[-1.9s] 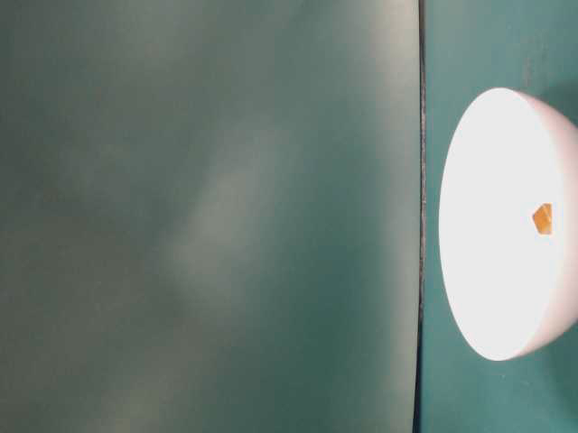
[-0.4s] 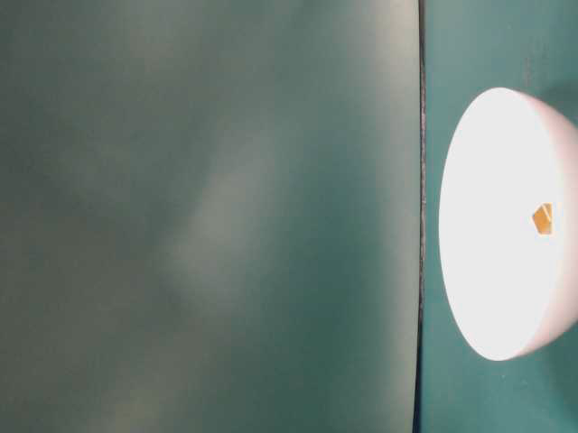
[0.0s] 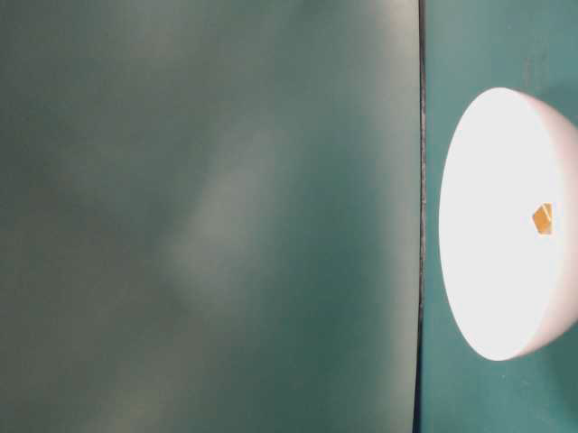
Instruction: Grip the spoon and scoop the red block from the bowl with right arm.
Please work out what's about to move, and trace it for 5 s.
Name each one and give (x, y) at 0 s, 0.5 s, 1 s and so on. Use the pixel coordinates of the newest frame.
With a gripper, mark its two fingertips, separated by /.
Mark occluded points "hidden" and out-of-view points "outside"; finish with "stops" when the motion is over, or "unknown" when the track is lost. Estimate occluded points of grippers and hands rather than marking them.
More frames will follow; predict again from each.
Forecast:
pink-red plastic spoon: hidden hidden hidden hidden hidden (517, 14) (393, 74) (410, 116) (496, 117) (499, 191) (501, 210)
small red-orange block: (545, 219) (545, 219) (545, 219) (545, 219) (545, 219) (545, 219) (545, 219) (545, 219) (545, 219) (535, 283) hidden
robot's right gripper: outside outside outside outside outside outside outside (323, 70)/(341, 83) (423, 94)/(412, 102) (439, 164)/(425, 162) (434, 202)/(419, 197)

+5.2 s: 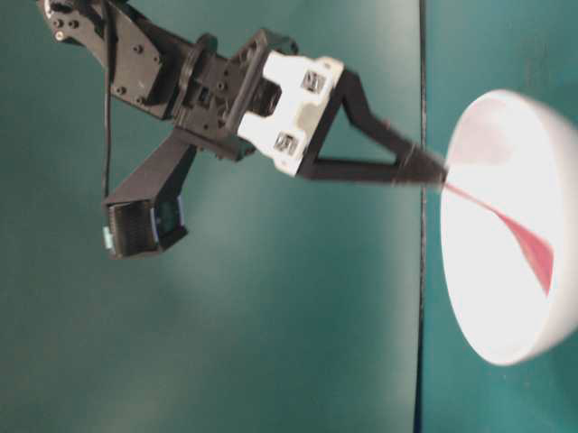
pink-red plastic spoon: (502, 216) (508, 178) (514, 139) (507, 184) (511, 192) (520, 164) (500, 183) (483, 196) (459, 178) (395, 166) (351, 170)
small red-orange block: hidden hidden (562, 228) (538, 258) (529, 262) (536, 246) (518, 262) (504, 274) (472, 261) (401, 249) (357, 250)
robot's right gripper: (444, 187)/(430, 181) (389, 100)/(386, 102) (444, 107)/(432, 108) (449, 173)/(435, 165) (457, 162)/(443, 153) (464, 133)/(450, 123) (445, 157)/(433, 144) (434, 177)/(423, 162) (435, 133)/(424, 128) (306, 111)/(302, 117) (262, 102)/(263, 110)

